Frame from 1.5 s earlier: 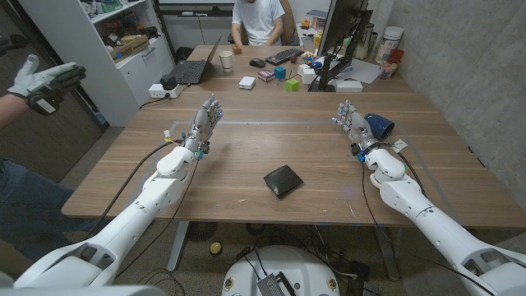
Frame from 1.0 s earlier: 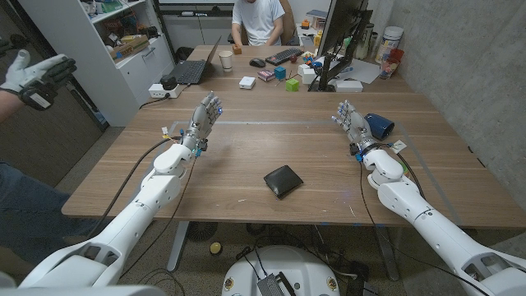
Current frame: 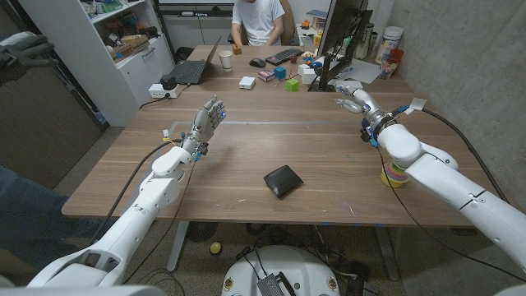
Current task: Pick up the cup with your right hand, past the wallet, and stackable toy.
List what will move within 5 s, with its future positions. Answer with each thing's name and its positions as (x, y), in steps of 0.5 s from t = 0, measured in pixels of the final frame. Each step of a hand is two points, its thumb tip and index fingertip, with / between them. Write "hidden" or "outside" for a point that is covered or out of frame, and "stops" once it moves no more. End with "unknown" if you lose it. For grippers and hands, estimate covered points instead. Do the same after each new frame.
right robot hand: (335, 101)/(337, 86) (336, 103)/(337, 85) (336, 105)/(337, 84) (338, 105)/(342, 81) (336, 108)/(344, 81) (334, 109)/(344, 86) (336, 107)/(347, 85) (338, 107)/(354, 84) (340, 107)/(359, 85) (341, 108)/(365, 86) (343, 108)/(368, 87)
gloved human hand on the right: (35, 44)/(48, 38) (36, 45)/(49, 38) (37, 45)/(50, 39) (43, 46)/(58, 40) (48, 49)/(66, 47) (54, 52)/(75, 49) (61, 50)/(82, 46) (70, 54)/(91, 51) (78, 55)/(99, 52) (85, 58)/(107, 56) (90, 60)/(113, 58)

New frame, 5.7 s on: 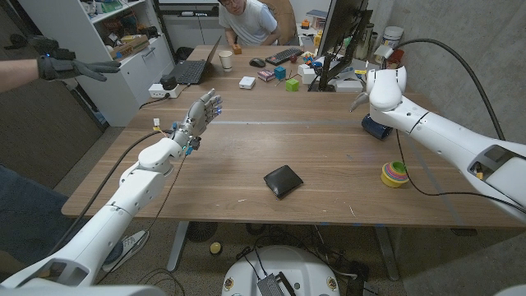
right robot hand: (350, 111)/(376, 90) (353, 113)/(378, 93) (356, 116)/(381, 96) (358, 121)/(383, 100) (359, 123)/(385, 102) (358, 124)/(385, 104) (357, 126)/(384, 107) (359, 129)/(383, 110) (363, 132)/(381, 113) (367, 135)/(380, 116) (369, 137)/(379, 119)
gloved human hand on the right: (98, 66)/(121, 63) (104, 71)/(126, 69) (109, 76)/(131, 74) (113, 80)/(136, 78) (116, 83)/(138, 82) (117, 86)/(139, 86) (119, 89)/(140, 89) (121, 93)/(140, 94) (122, 99)/(137, 101) (123, 105)/(135, 109) (123, 108)/(131, 112)

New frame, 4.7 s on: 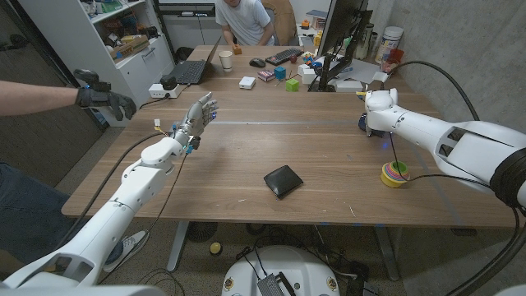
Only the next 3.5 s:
dark blue cup: (375, 125) (374, 124) (375, 122) (376, 120) (378, 117) (377, 109) (377, 101) (377, 95)
right robot hand: (368, 136)/(379, 118) (369, 138)/(378, 119) (371, 137)/(379, 118) (372, 134)/(381, 115) (374, 131)/(382, 112) (373, 123)/(381, 104) (375, 117)/(382, 96) (376, 111)/(382, 90)
gloved human hand on the right: (123, 108)/(134, 112) (122, 108)/(129, 112) (119, 104)/(124, 108) (115, 97)/(119, 101) (110, 90)/(114, 94) (99, 79)/(104, 82) (92, 71)/(98, 74) (87, 66)/(93, 70)

